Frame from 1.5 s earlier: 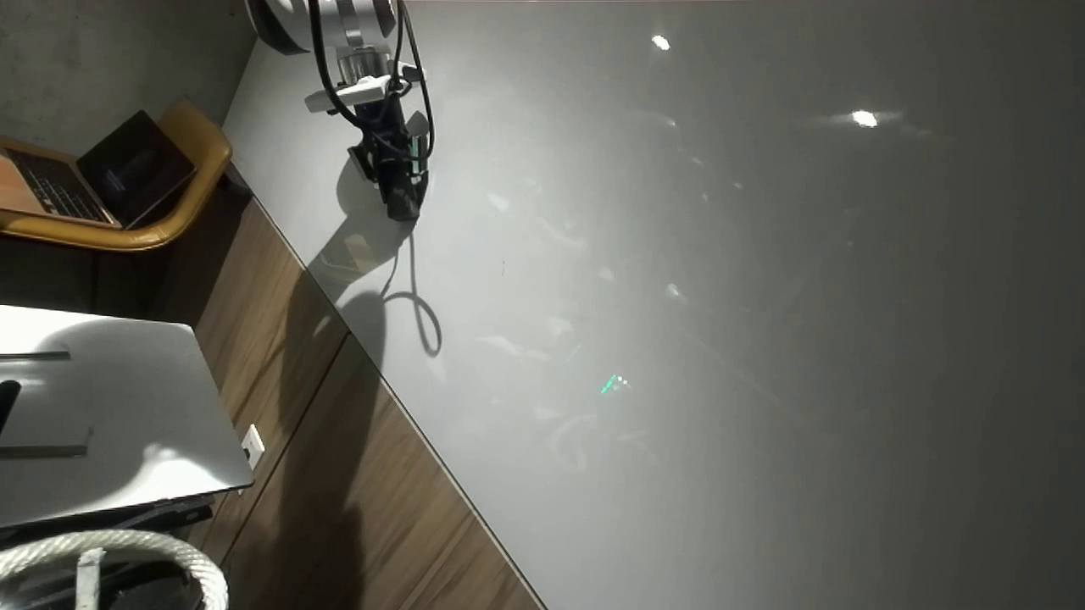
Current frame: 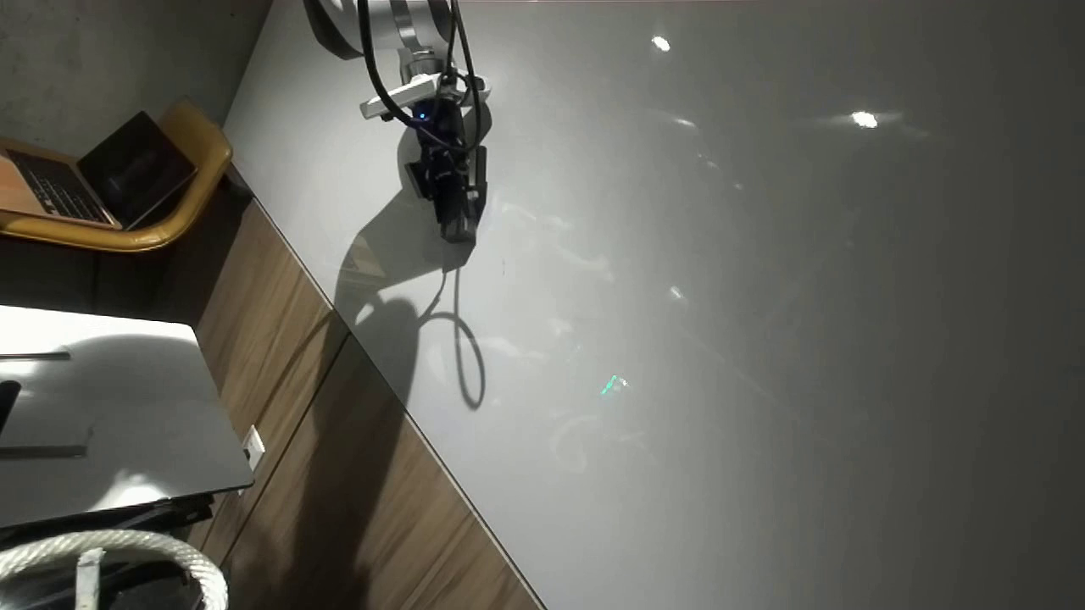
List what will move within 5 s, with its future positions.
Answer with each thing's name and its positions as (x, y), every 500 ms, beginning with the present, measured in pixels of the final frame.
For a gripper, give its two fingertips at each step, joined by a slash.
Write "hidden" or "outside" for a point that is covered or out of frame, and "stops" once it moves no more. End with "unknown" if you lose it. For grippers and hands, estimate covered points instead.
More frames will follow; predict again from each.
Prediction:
black whiteboard eraser: (456, 208) (505, 253) (482, 293) (352, 328) (222, 363) (184, 377) (171, 366) (195, 375) stops
gripper: (472, 218)/(447, 224) (553, 269)/(525, 273) (503, 301)/(477, 297) (349, 347)/(330, 332) (214, 389)/(205, 364) (169, 402)/(163, 373) (155, 388)/(147, 359) (174, 393)/(159, 349) (190, 394)/(172, 348) (209, 387)/(174, 349) (219, 400)/(169, 371)

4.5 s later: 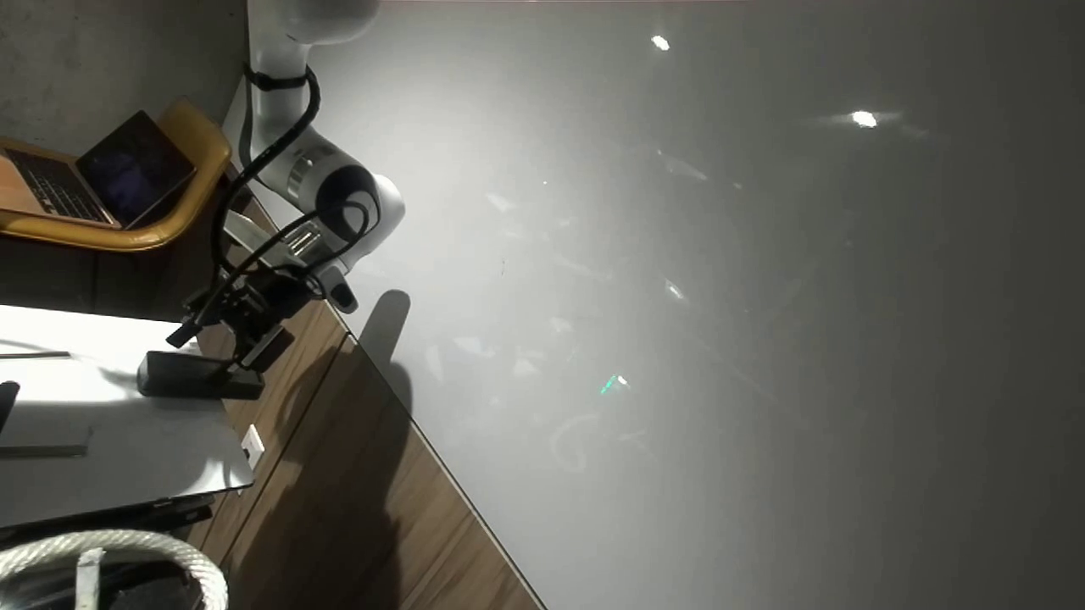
gripper: (210, 387)/(173, 350) (219, 400)/(169, 371) (215, 386)/(162, 359) (192, 395)/(139, 366) (160, 401)/(110, 363) (156, 398)/(107, 360) (212, 365)/(157, 333) (260, 293)/(206, 266) (270, 250)/(218, 224) stops

